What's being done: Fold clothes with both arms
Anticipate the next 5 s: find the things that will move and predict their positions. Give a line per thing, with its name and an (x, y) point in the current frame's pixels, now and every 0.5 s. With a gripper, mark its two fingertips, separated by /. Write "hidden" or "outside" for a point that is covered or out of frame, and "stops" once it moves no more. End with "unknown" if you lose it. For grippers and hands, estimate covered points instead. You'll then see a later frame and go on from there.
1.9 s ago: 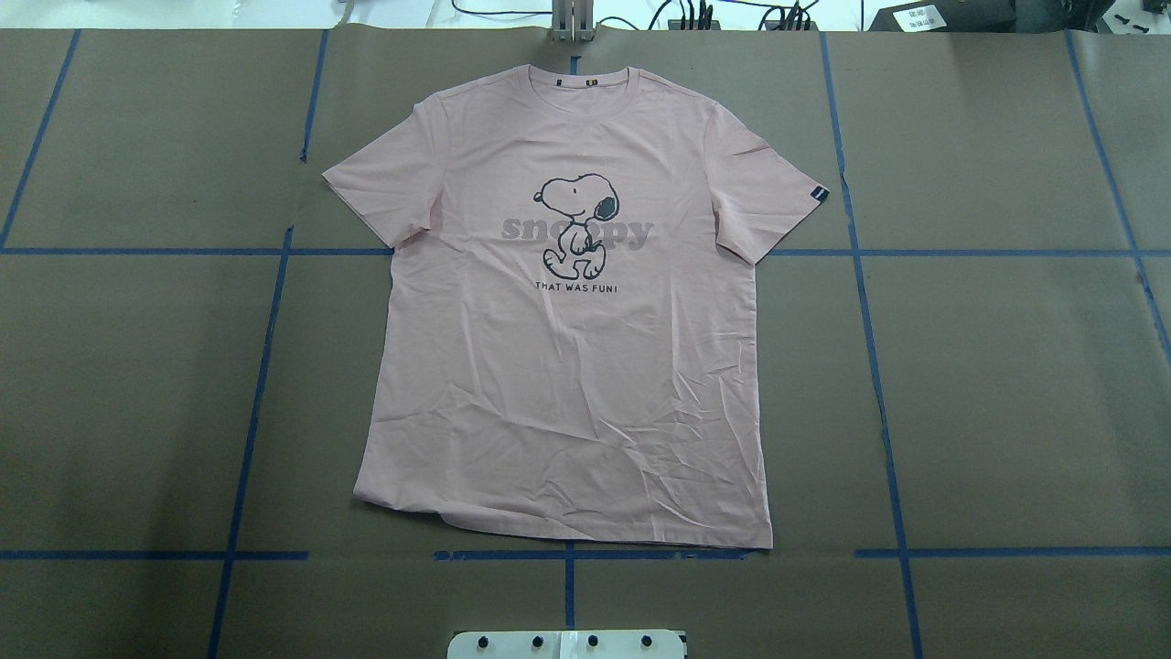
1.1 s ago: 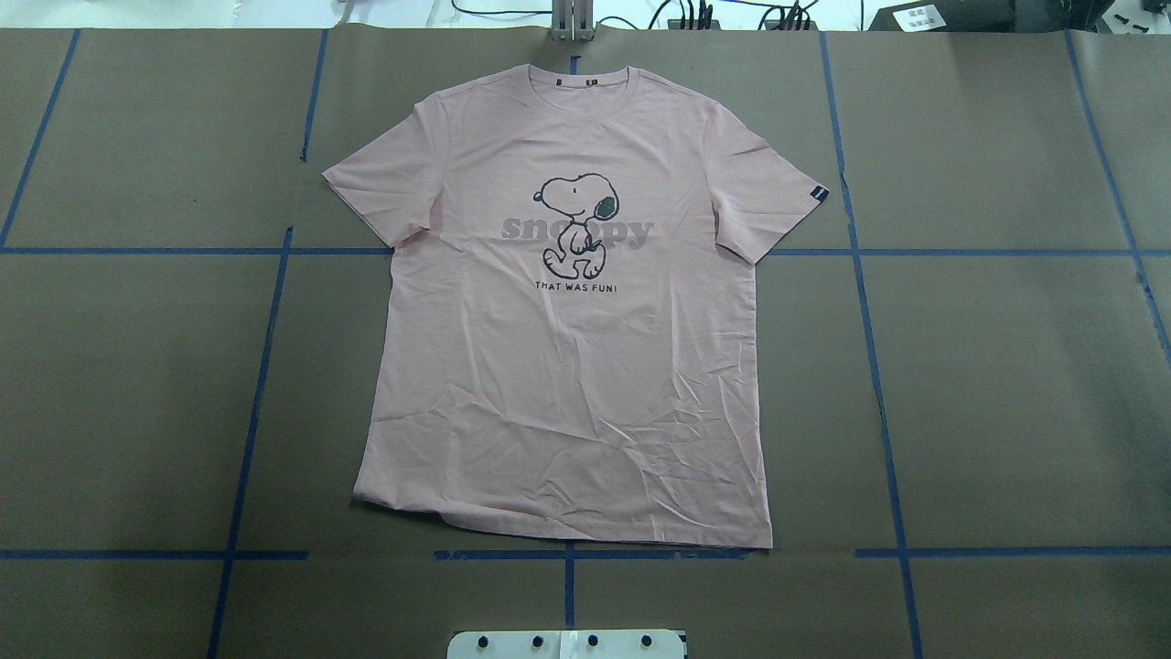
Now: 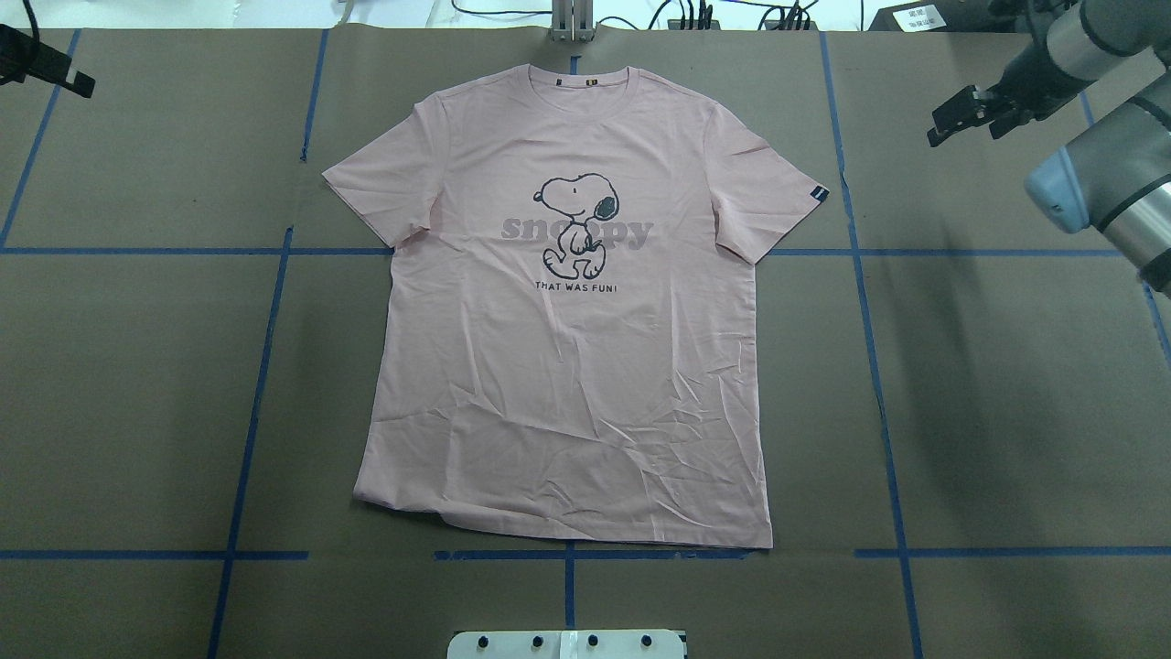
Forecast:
robot's left gripper: (28, 76)/(89, 91) (77, 68)/(136, 80) (77, 66)/(138, 77) (78, 64)/(138, 77) (78, 64)/(138, 77) (77, 63)/(137, 76) (78, 62)/(138, 74) (78, 61)/(136, 73) (77, 65)/(133, 76) (79, 64)/(136, 76) (104, 62)/(167, 74)
robot's right gripper: (930, 142)/(987, 134) (835, 158)/(895, 162) (794, 173)/(853, 175) (792, 180)/(849, 181) (789, 188)/(843, 189) (793, 193)/(831, 193) (801, 187)/(802, 187) (763, 165)/(764, 165) (666, 149)/(668, 149) (622, 152)/(636, 151) (600, 168)/(657, 165)

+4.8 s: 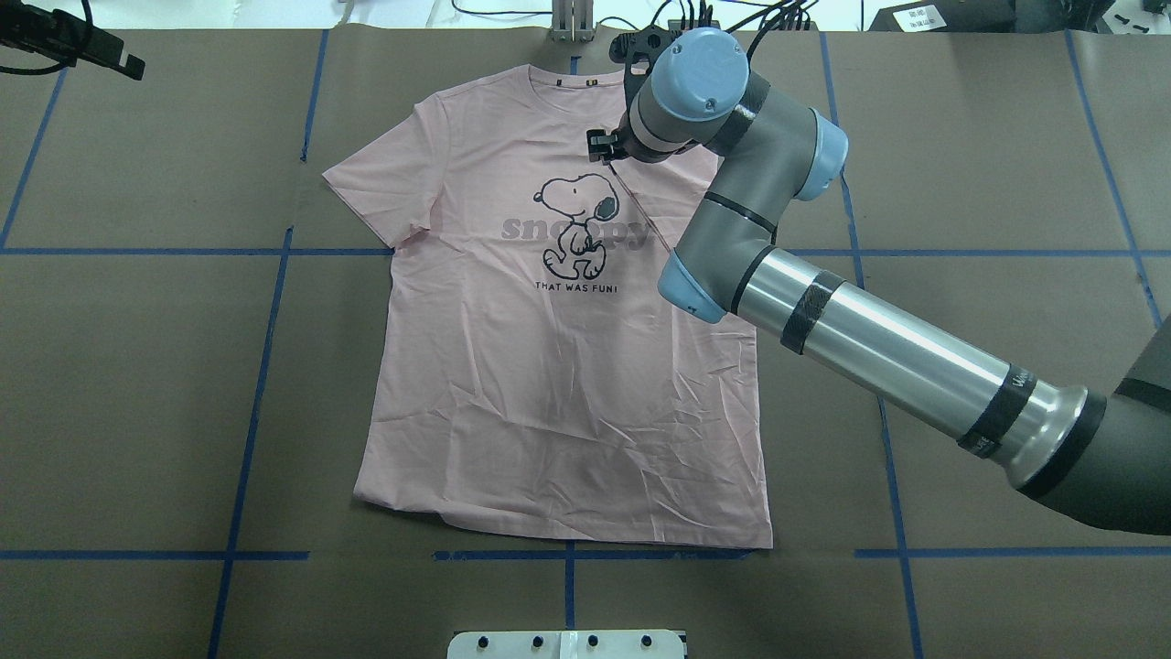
robot's left gripper: (81, 60)/(142, 72) (199, 105)/(265, 108) (289, 166)/(350, 160) (308, 182)/(360, 176) (307, 184)/(356, 178) (311, 181)/(354, 176) (336, 174)/(337, 174) (383, 147)/(384, 146) (484, 117)/(485, 117) (505, 146)/(519, 142) (484, 161)/(543, 141)
robot's right gripper: (608, 160)/(646, 157) (612, 178)/(678, 179) (726, 152)/(797, 165) (768, 134)/(840, 150) (777, 136)/(849, 151) (779, 138)/(851, 153) (781, 139)/(853, 154) (787, 145)/(858, 160) (798, 154)/(868, 169) stops

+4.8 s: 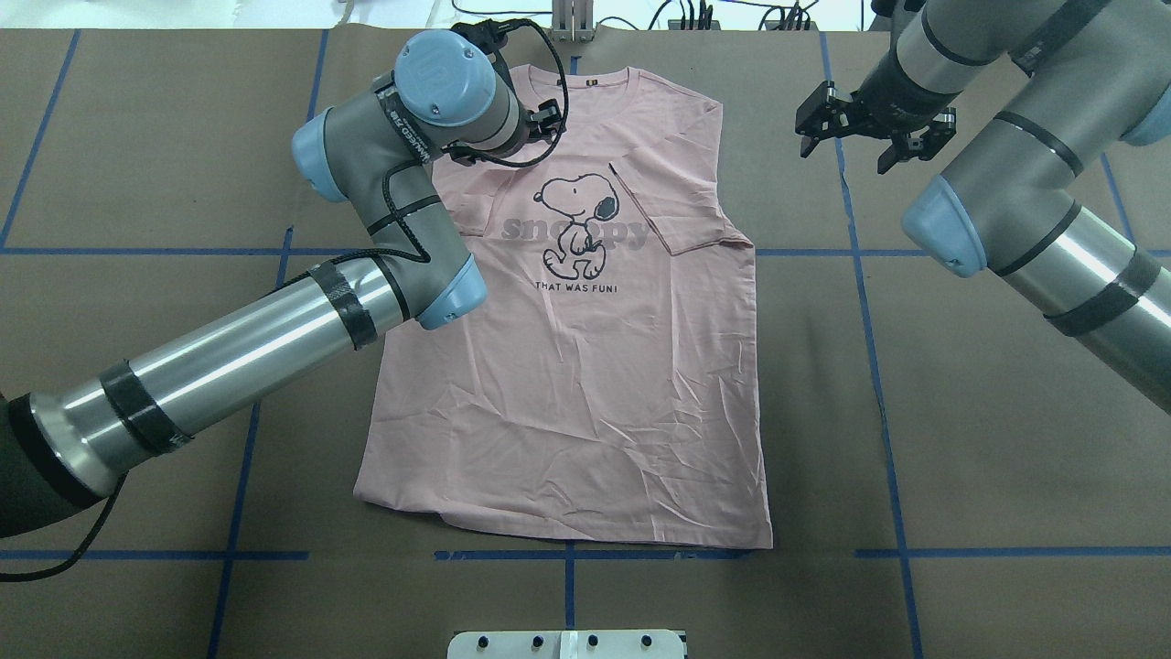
robot's left gripper: (499, 155)/(543, 140) (445, 191)/(509, 172) (363, 233)/(434, 224) (347, 248)/(420, 239) (347, 249)/(419, 241) (345, 251)/(417, 243) (345, 250)/(417, 242) (346, 250)/(417, 242) (346, 251)/(417, 242) (341, 316)/(411, 297) (350, 455)/(417, 426)
robot's right gripper: (803, 154)/(874, 168) (798, 203)/(871, 215) (790, 313)/(862, 325) (762, 421)/(832, 432) (724, 491)/(796, 498) (719, 514)/(790, 519) (724, 519)/(792, 523) (738, 522)/(774, 525) (753, 520)/(754, 520) (746, 504)/(747, 504) (743, 491)/(744, 491)

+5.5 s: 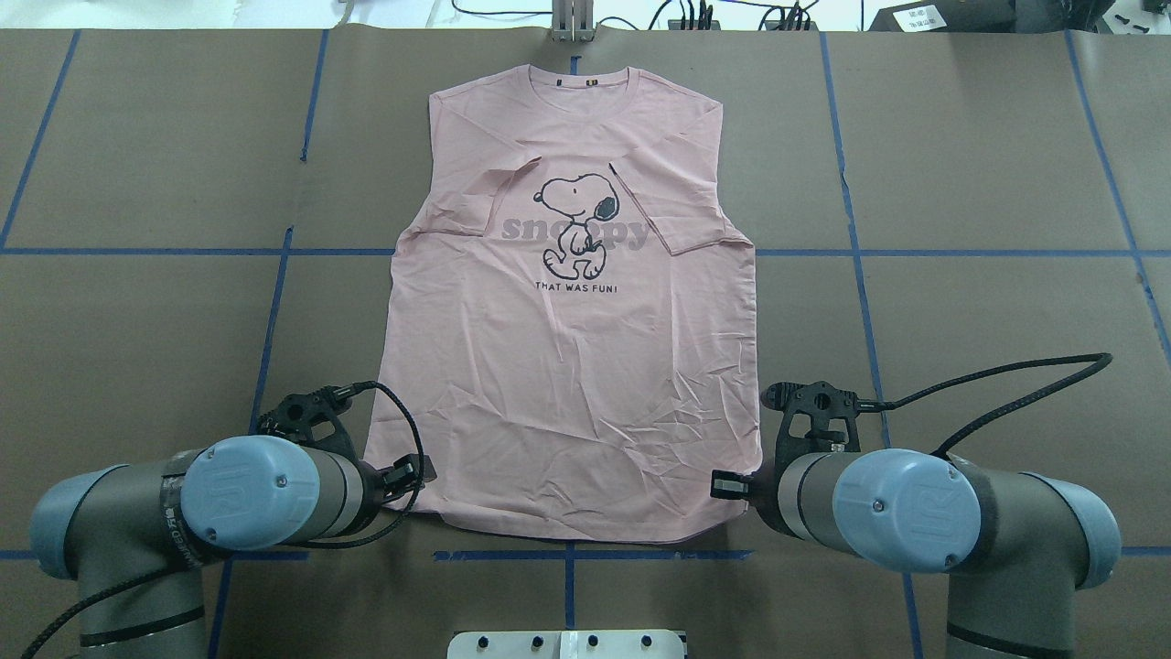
pink Snoopy T-shirt: (571, 318) (571, 318) (571, 318) (570, 319) (567, 320) (564, 329) (559, 370) (557, 390) (554, 336) (553, 289) (546, 267)
robot's left gripper: (350, 512)/(418, 480) (346, 517)/(412, 487) (346, 516)/(408, 488) (354, 511)/(400, 490) (378, 498)/(380, 497) (377, 502)/(379, 501) (391, 571)/(393, 570) (377, 593)/(380, 592) (364, 466)/(367, 465) (355, 317)/(358, 317) (348, 218)/(350, 218)
robot's right gripper: (741, 487)/(742, 487) (740, 486)/(741, 487) (740, 485)/(742, 485) (739, 484)/(741, 484) (736, 483)/(737, 483) (744, 483)/(746, 483) (778, 532)/(779, 532) (785, 560)/(787, 560) (756, 409)/(758, 409) (738, 252)/(739, 252) (721, 170)/(722, 170)

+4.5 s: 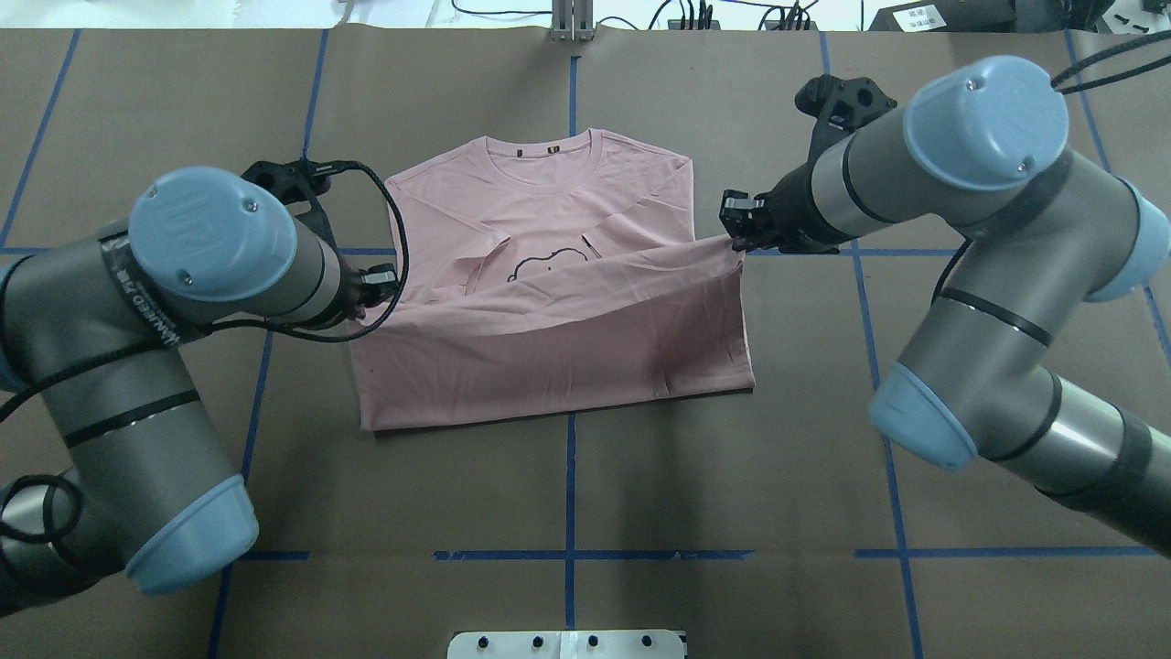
pink Snoopy T-shirt: (553, 287) (546, 266) (546, 259) (547, 255) (548, 254) (549, 254) (549, 254) (549, 254) (549, 254) (550, 254) (559, 261)
robot's left gripper: (355, 310)/(357, 310) (348, 215)/(350, 214) (367, 188)/(369, 188) (373, 186)/(374, 186) (378, 186)/(380, 186) (363, 191)/(392, 181) (352, 186)/(414, 165) (367, 173)/(430, 148) stops
robot's right gripper: (737, 245)/(738, 246) (720, 167)/(721, 168) (699, 139)/(700, 139) (692, 129)/(693, 130) (689, 129)/(690, 130) (687, 143)/(702, 148) (677, 164)/(735, 184) (691, 264)/(751, 283) (699, 317)/(757, 331) (713, 327)/(738, 333) (738, 331)/(740, 332)

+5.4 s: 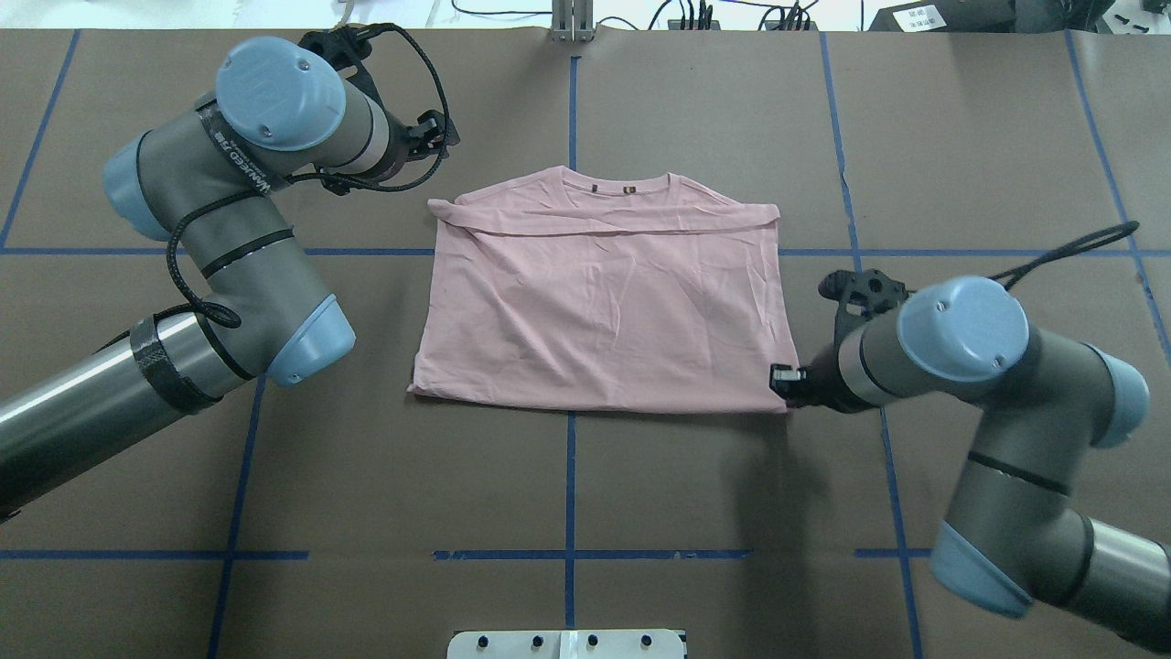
pink Snoopy T-shirt: (606, 297) (688, 393) (706, 430) (706, 430) (706, 430) (706, 430) (706, 430) (706, 430) (706, 430) (689, 419) (671, 409)
robot's left gripper: (377, 179)/(441, 151) (399, 203)/(463, 175) (441, 297)/(506, 268) (462, 422)/(524, 388) (452, 442)/(509, 411) (468, 436)/(500, 419) (487, 426)/(488, 426) (472, 433)/(488, 424) (447, 445)/(503, 414) (475, 431)/(483, 427) (468, 397)/(469, 397)
robot's right gripper: (787, 395)/(789, 396) (835, 589)/(837, 589) (781, 601)/(830, 604) (737, 488)/(811, 502) (735, 465)/(808, 482) stops

